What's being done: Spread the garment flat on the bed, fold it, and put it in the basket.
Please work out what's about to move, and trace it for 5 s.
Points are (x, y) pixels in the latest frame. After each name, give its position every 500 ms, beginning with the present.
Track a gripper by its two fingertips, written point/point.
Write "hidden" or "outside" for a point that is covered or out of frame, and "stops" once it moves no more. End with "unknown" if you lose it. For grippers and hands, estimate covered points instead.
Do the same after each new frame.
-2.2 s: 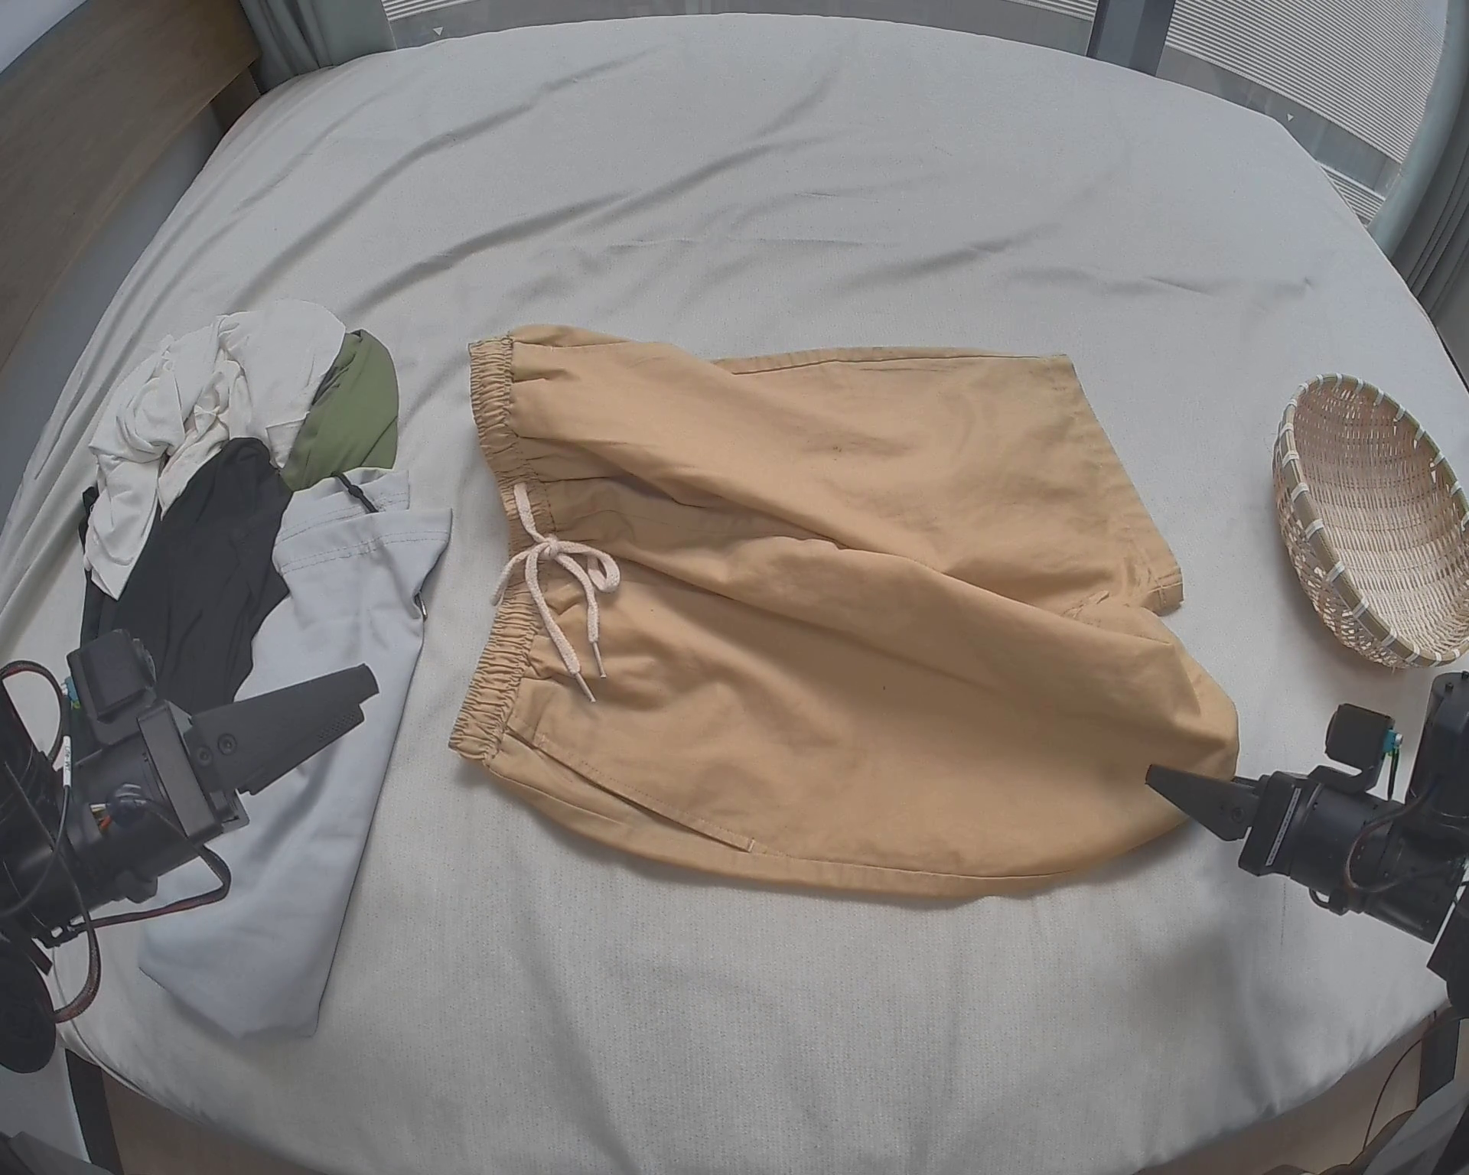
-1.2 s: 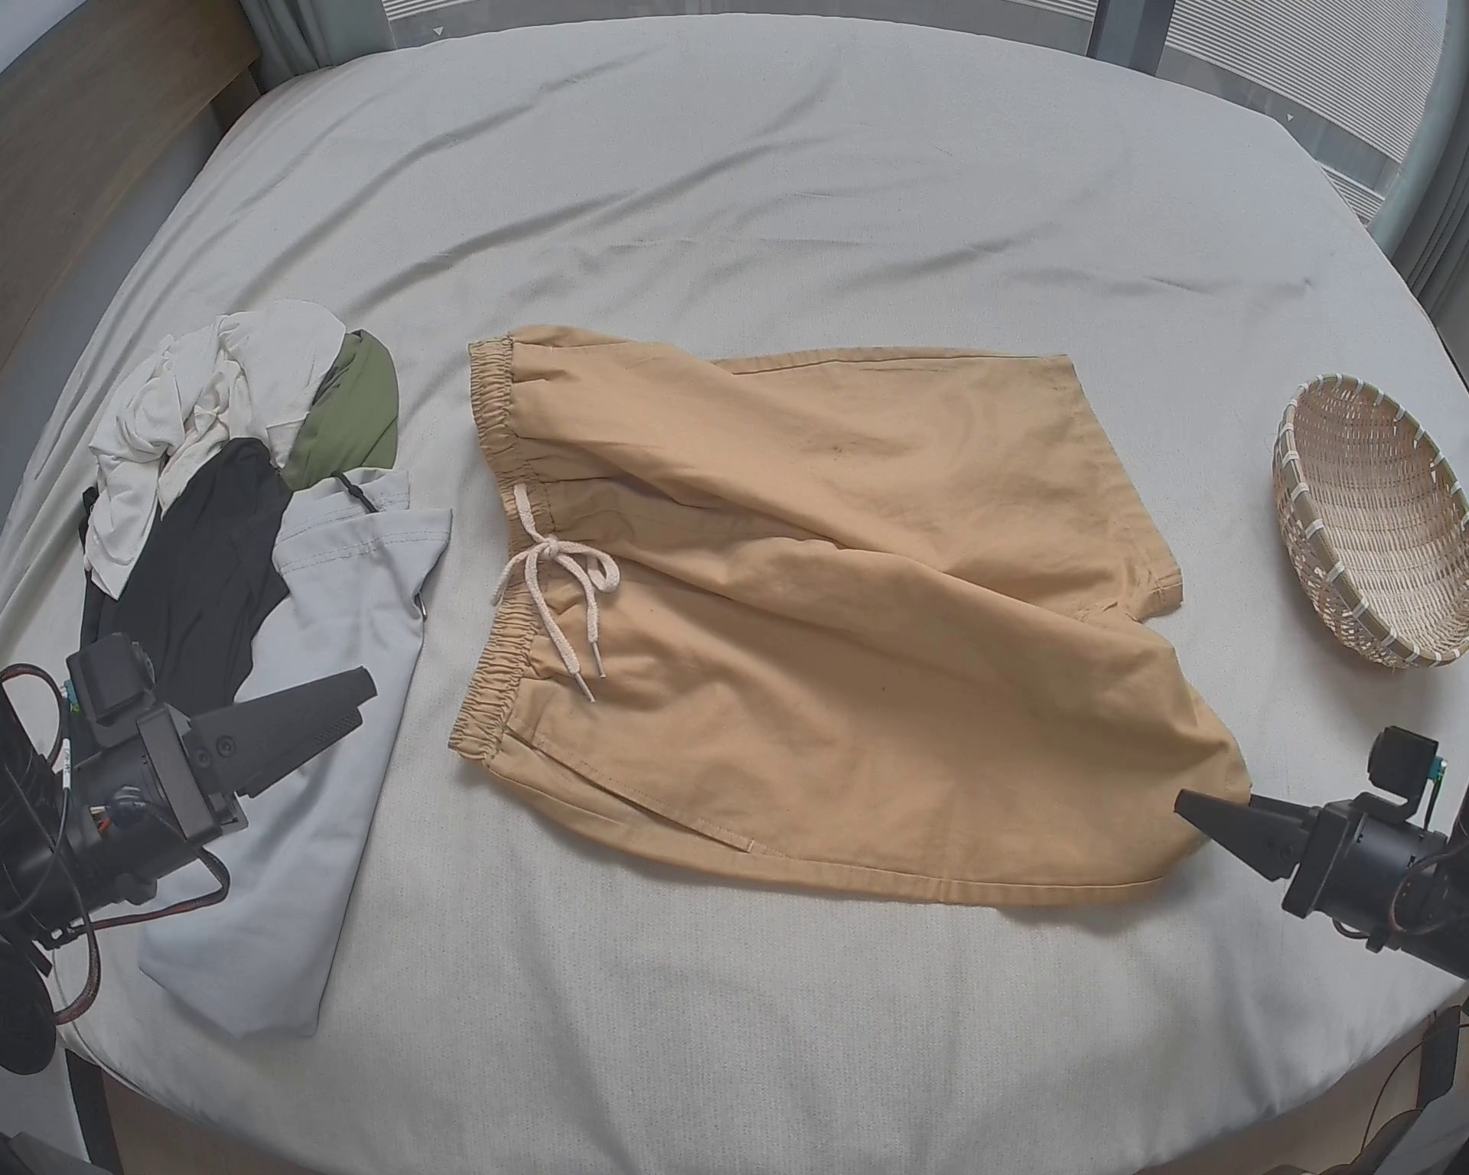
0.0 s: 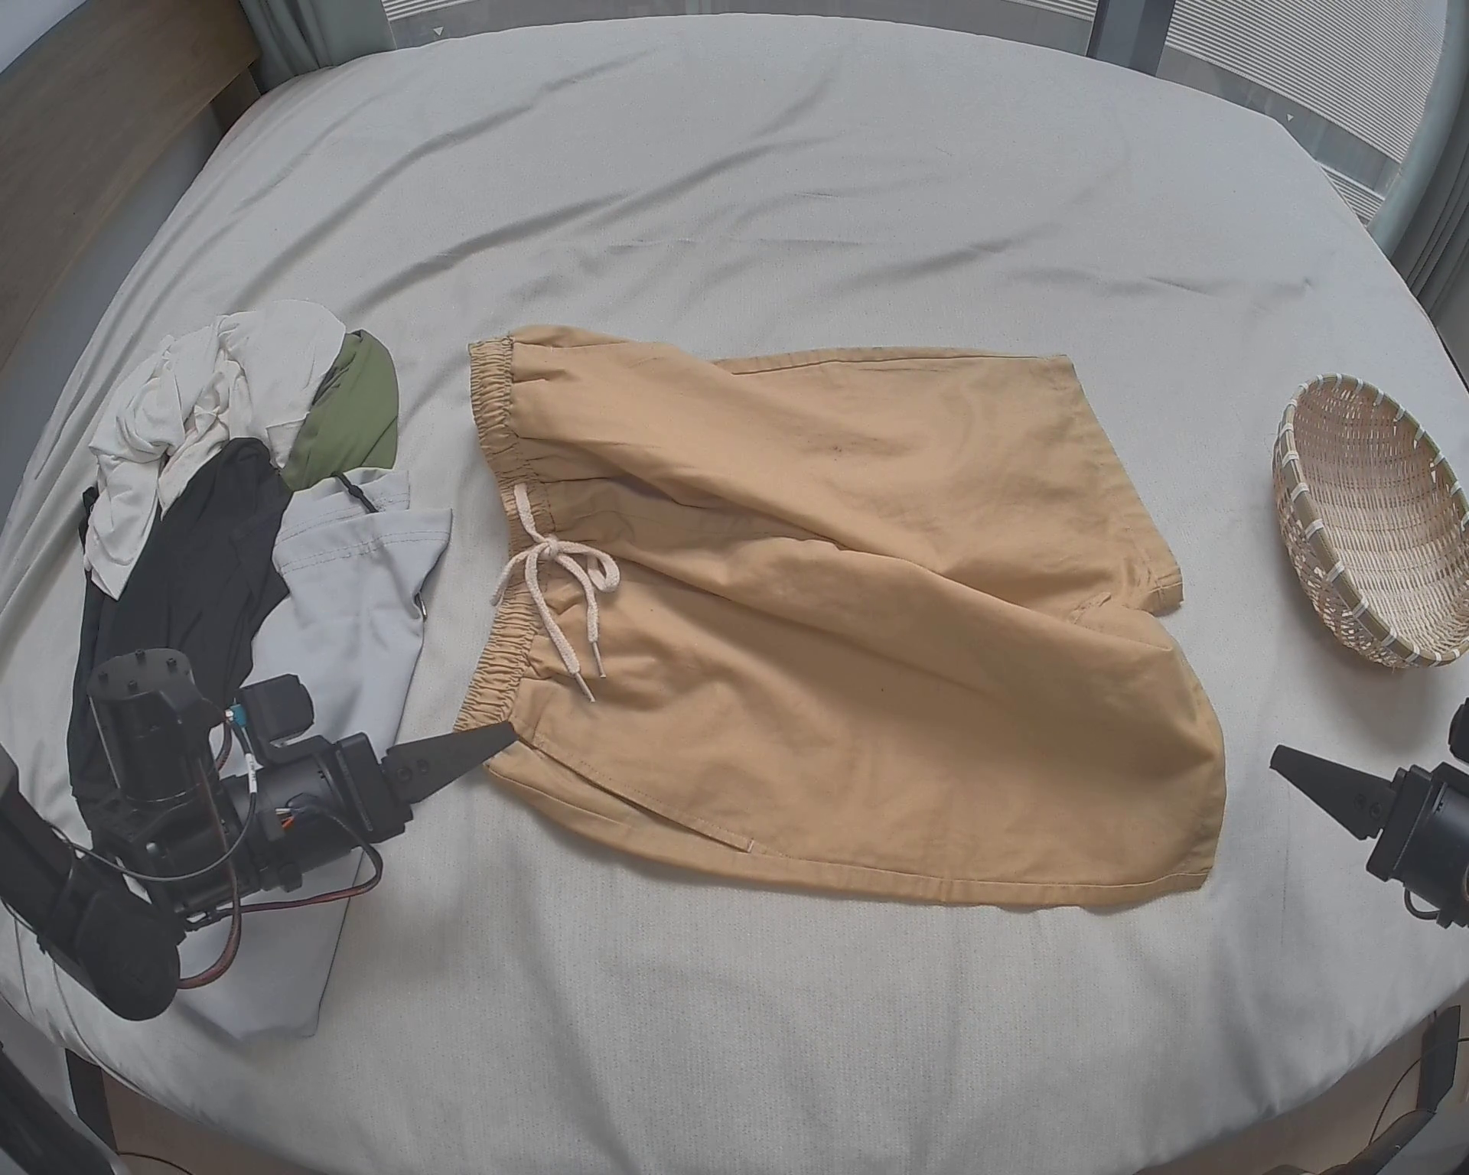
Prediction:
tan drawstring shorts: (835, 622) (835, 622) (831, 625) (829, 627) (828, 628) (826, 646) (826, 683) (824, 711) stops
robot's left gripper: (451, 752)/(513, 730) (497, 710)/(514, 704) (492, 722)/(497, 720) (483, 720)/(488, 719) (483, 722)/(488, 720) (481, 791)/(485, 790) (466, 829)/(470, 827) (459, 898)/(464, 897) (429, 877)/(485, 877) (410, 835)/(462, 832) (413, 832)/(463, 830)
robot's right gripper: (1287, 743)/(1329, 757) (1284, 757)/(1327, 769) (1219, 818)/(1270, 827) (1151, 860)/(1212, 860) (1171, 872)/(1175, 872) (1187, 920)/(1191, 919) (1200, 994)/(1203, 993) (1206, 1032)/(1210, 1031) (1197, 963)/(1256, 945) (1209, 728)/(1263, 747) (1150, 692)/(1206, 720)

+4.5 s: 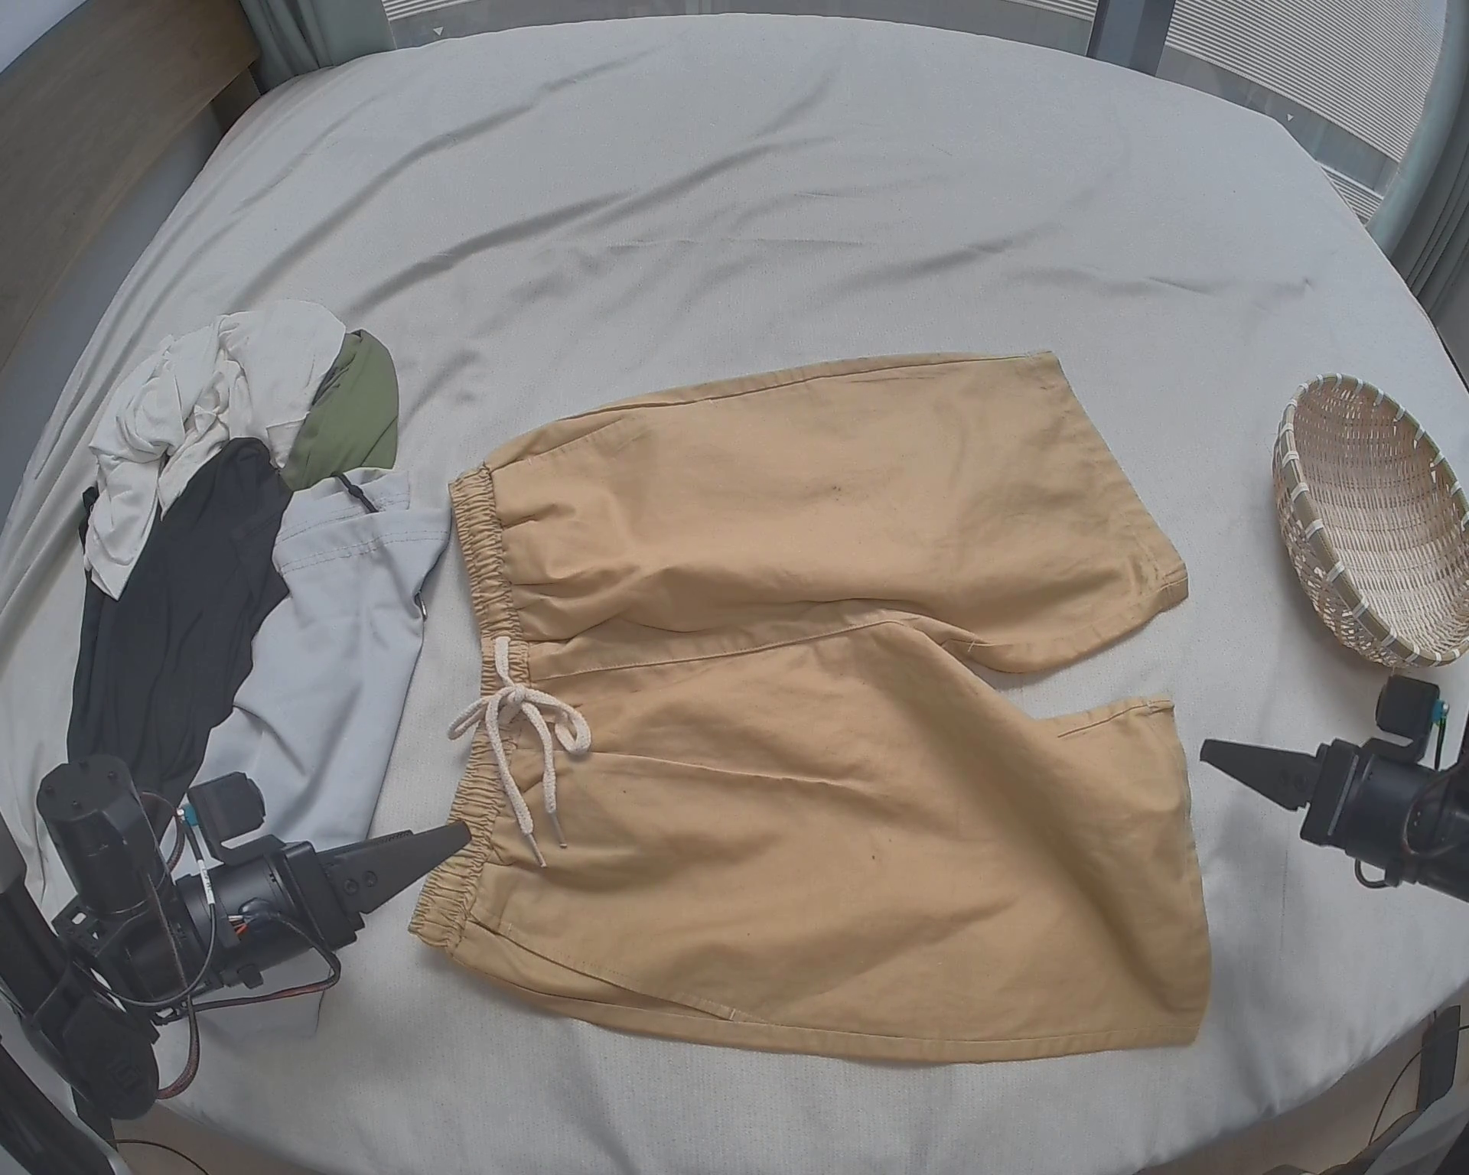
robot's left gripper: (410, 835)/(462, 832) (413, 832)/(463, 830) (412, 831)/(462, 829) (411, 833)/(462, 829) (425, 851)/(478, 849) (437, 868)/(491, 866) (445, 901)/(497, 893) (476, 930)/(481, 929) stops
robot's right gripper: (1209, 728)/(1263, 747) (1150, 692)/(1206, 720) (1149, 700)/(1156, 704) (1184, 678)/(1187, 680) (1210, 633)/(1213, 635) (1200, 617)/(1256, 656) (1208, 660)/(1263, 694) (1190, 721)/(1248, 747) (1149, 873)/(1216, 879) (1160, 929)/(1228, 921) (1150, 953)/(1197, 948)

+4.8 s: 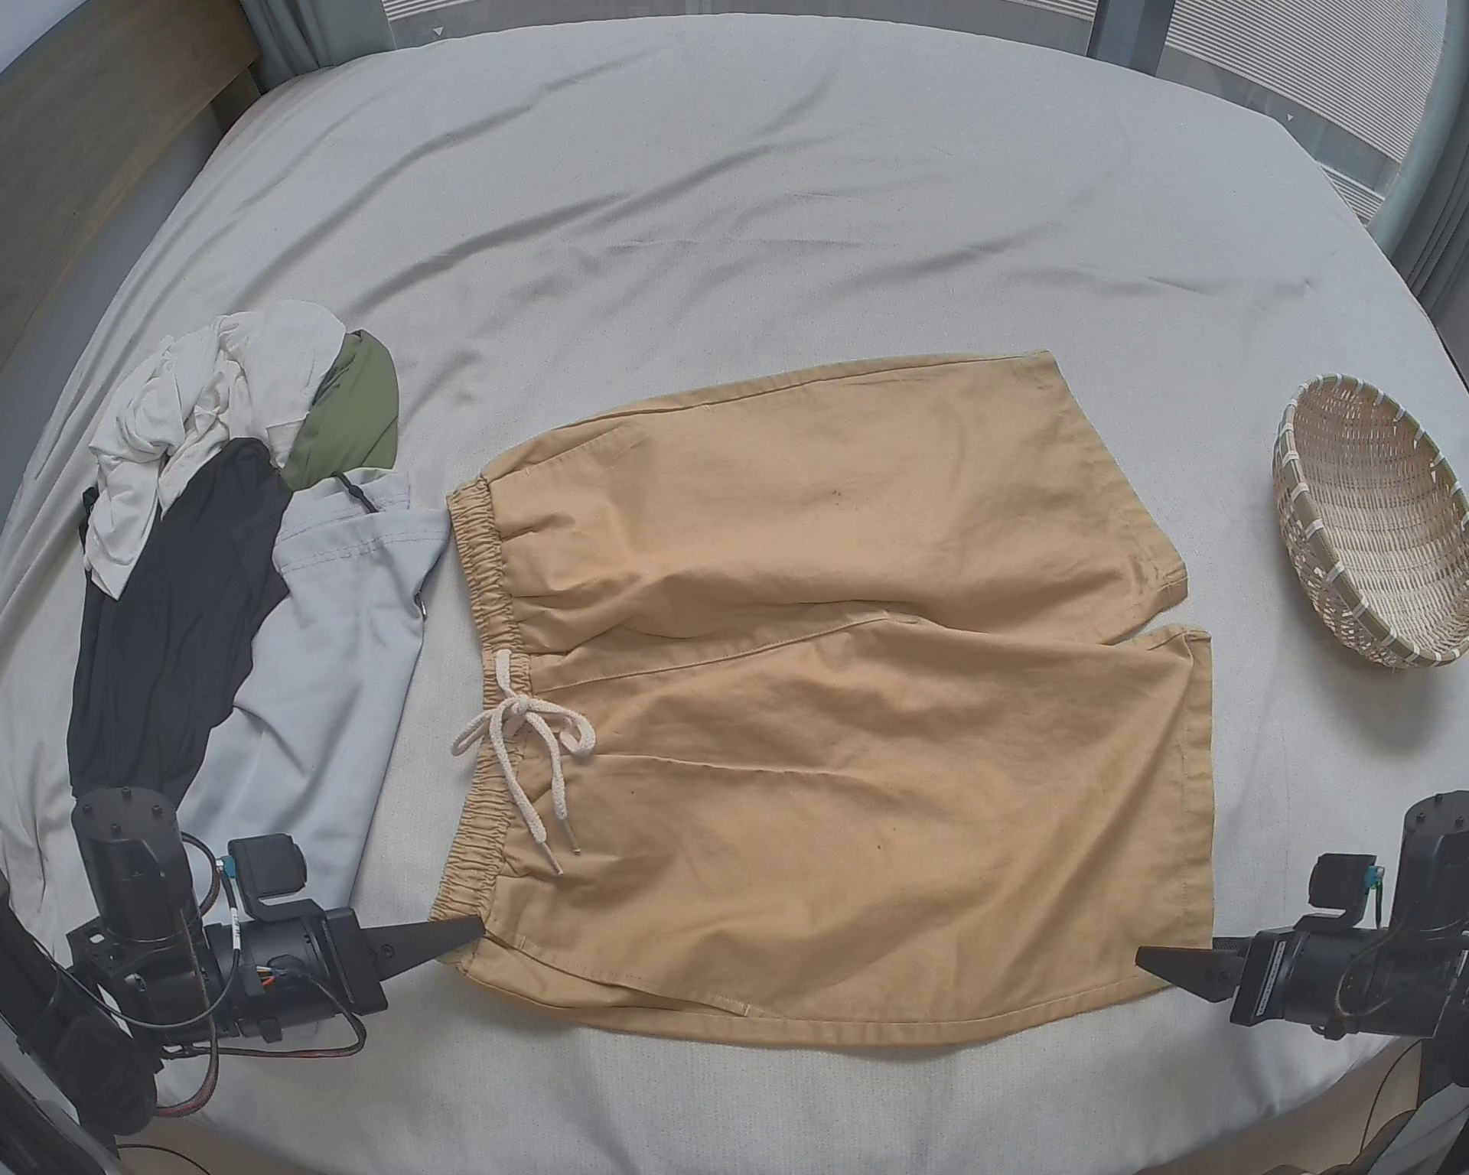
tan drawstring shorts: (829, 707) (835, 733) (841, 759) (847, 785) (845, 718) (842, 650) (840, 583) (835, 571) (824, 568) (814, 565) (807, 565)
robot's left gripper: (474, 926)/(479, 926) (473, 926)/(478, 926) (469, 962)/(474, 962) (459, 1037)/(465, 1037) (444, 937)/(448, 938) (391, 681)/(394, 678) (369, 613)/(371, 609) (376, 587)/(379, 582) (398, 614)/(402, 609) (393, 609)/(396, 604) (411, 609)/(415, 604)
robot's right gripper: (1144, 946)/(1214, 938) (1178, 949)/(1182, 948) (1197, 1012)/(1201, 1011) (1222, 1056)/(1226, 1054) (1292, 895)/(1295, 893) (1353, 601)/(1355, 603) (1310, 445)/(1313, 448) (1254, 402)/(1257, 405) (1186, 362)/(1190, 365) (1148, 337)/(1152, 341) (1130, 352)/(1134, 355)

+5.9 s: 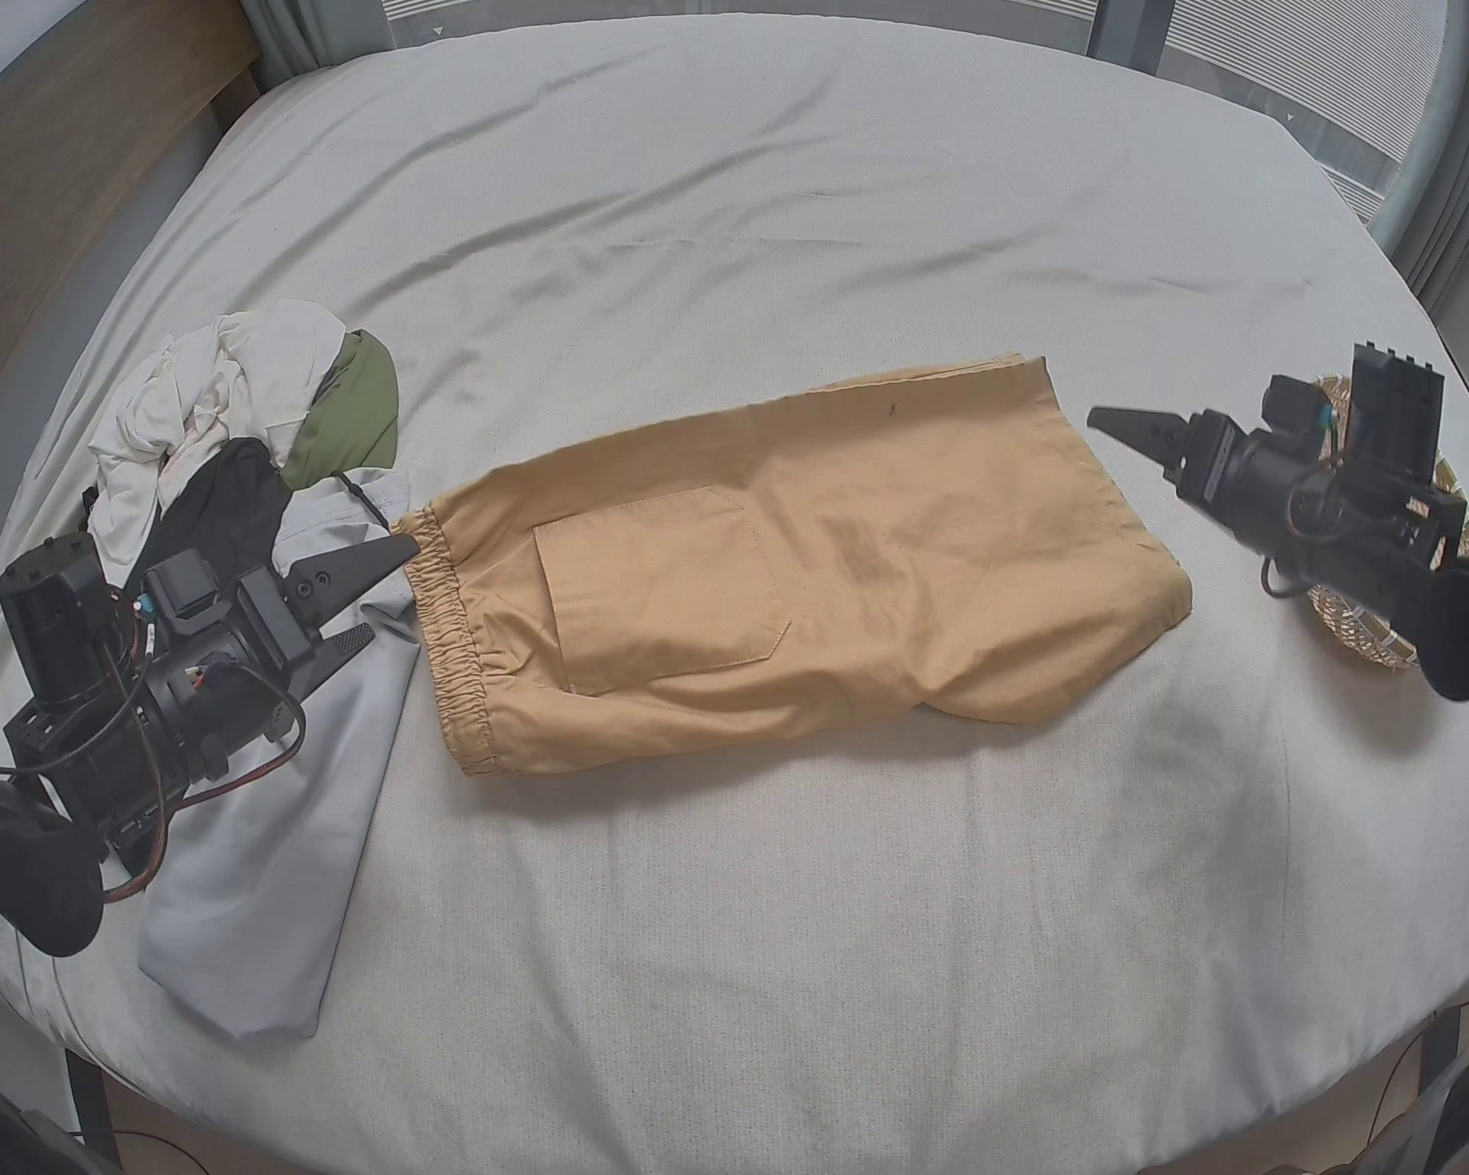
tan drawstring shorts: (796, 567) (796, 567) (796, 567) (796, 567) (796, 567) (838, 613) (909, 708) (941, 755) (941, 755) (941, 758) (886, 773)
robot's left gripper: (368, 632)/(411, 551) (374, 670)/(414, 594) (371, 682)/(410, 609) (365, 678)/(403, 603) (367, 694)/(407, 621) (382, 733)/(426, 665) (449, 769)/(503, 711) (515, 774)/(578, 725) (615, 793)/(694, 753) (694, 771)/(748, 749) (598, 762)/(609, 756)
robot's right gripper: (1104, 432)/(1178, 484) (1154, 585)/(1216, 646) (1109, 575)/(1168, 640) (1031, 509)/(1083, 586) (1062, 577)/(1066, 582) (1127, 615)/(1131, 618) (1245, 796)/(1248, 797) (1245, 837)/(1307, 849) (1286, 848)/(1338, 852) (1302, 848)/(1348, 848) (1301, 854)/(1347, 852)

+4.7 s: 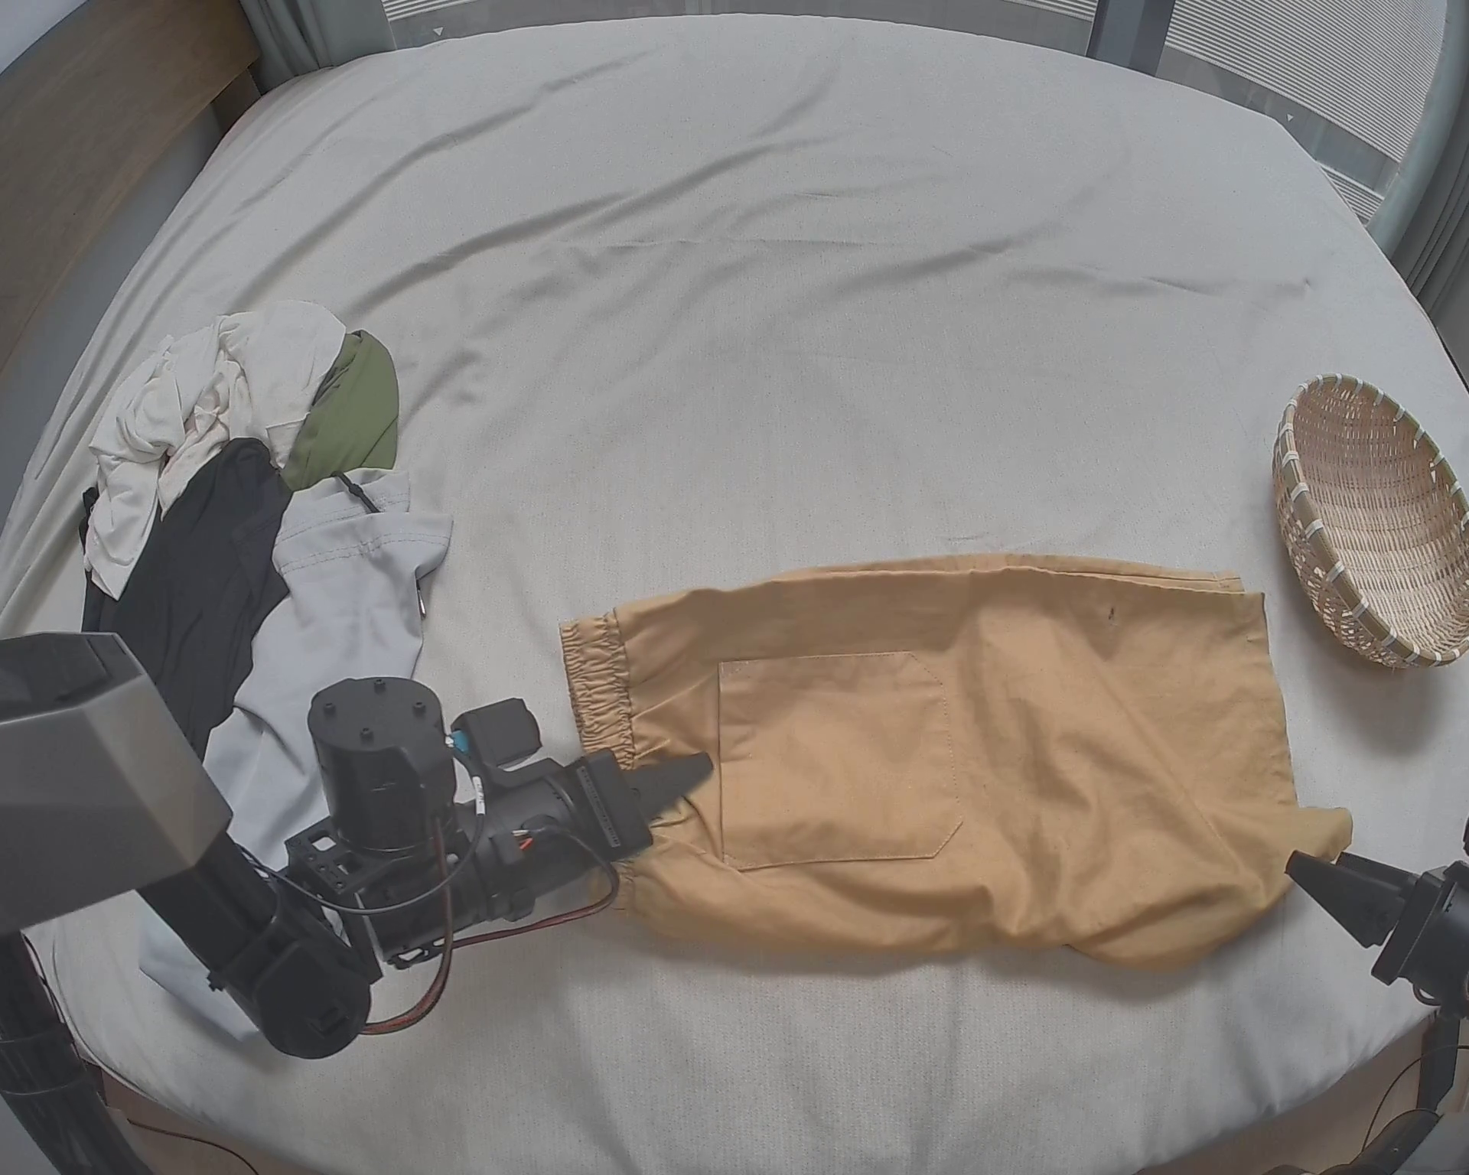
tan drawstring shorts: (941, 760) (849, 783) (750, 793) (739, 786) (808, 789) (877, 791) (902, 803) (911, 815) stops
robot's left gripper: (685, 764)/(696, 759) (539, 790)/(550, 783) (378, 728)/(386, 719) (439, 727)/(449, 719) (620, 718)/(634, 712) (857, 761)/(878, 757) (987, 778)/(1021, 770) (948, 770)/(1095, 727) (759, 779)/(894, 732) (479, 764)/(554, 704) (405, 762)/(462, 704)
robot's right gripper: (1302, 849)/(1348, 848) (1300, 856)/(1347, 854) (1300, 851)/(1347, 851) (1299, 850)/(1346, 850) (1297, 853)/(1343, 853) (1294, 852)/(1340, 852) (1293, 856)/(1340, 856) (1284, 866)/(1329, 863) (1239, 855)/(1279, 867) (1150, 818)/(1202, 844) (1067, 859)/(1130, 880)

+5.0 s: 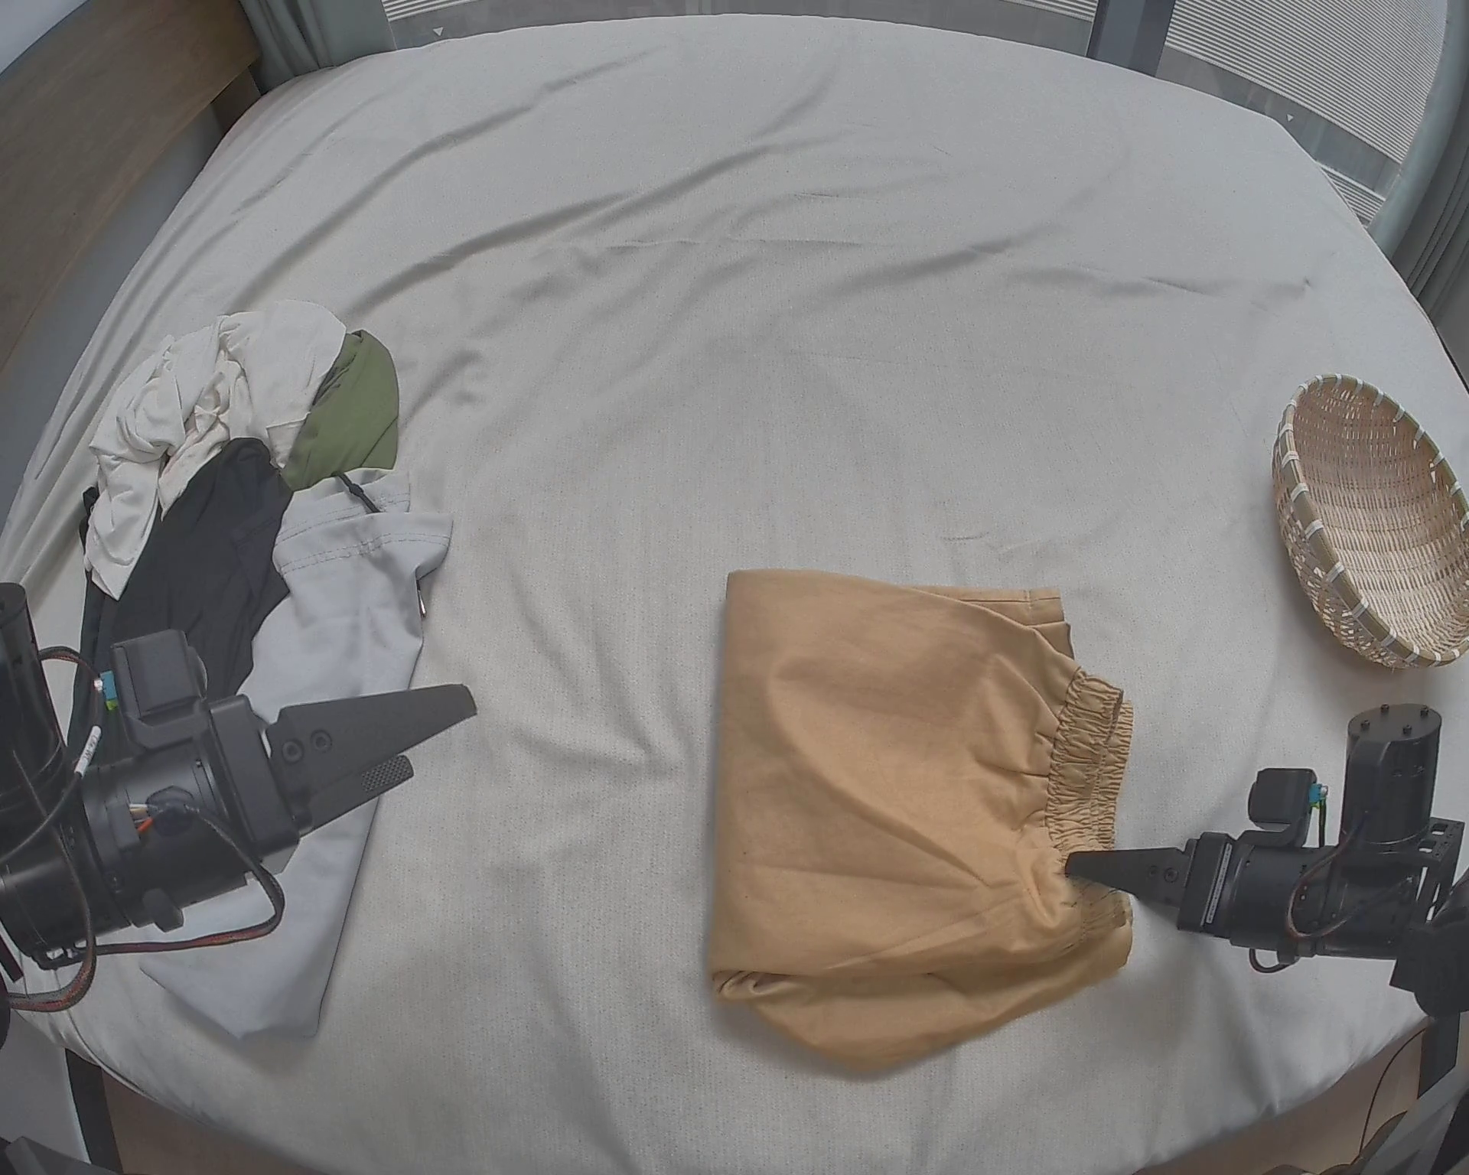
tan drawstring shorts: (911, 815) (915, 817) (966, 809) (1122, 693) (1230, 477) (1345, 355) (1378, 398) (1412, 441) (1406, 472) (1400, 503) (1402, 507)
robot's left gripper: (405, 762)/(462, 704) (396, 777)/(448, 725) (394, 790)/(445, 742) (405, 800)/(457, 757) (410, 814)/(463, 775) (412, 821)/(464, 783) (411, 831)/(462, 796) (414, 837)/(463, 805) (411, 833)/(459, 803) (371, 892)/(374, 921) (217, 958)/(204, 1065)
robot's right gripper: (1067, 859)/(1130, 880) (1024, 855)/(1045, 866) (1110, 841)/(1111, 843) (1319, 578)/(1297, 587) (1393, 303)/(1385, 325) (1455, 236)/(1459, 256) outside (1459, 348)/outside (1421, 442)/outside (1402, 674)/(1439, 658) (1397, 966)/(1451, 897)

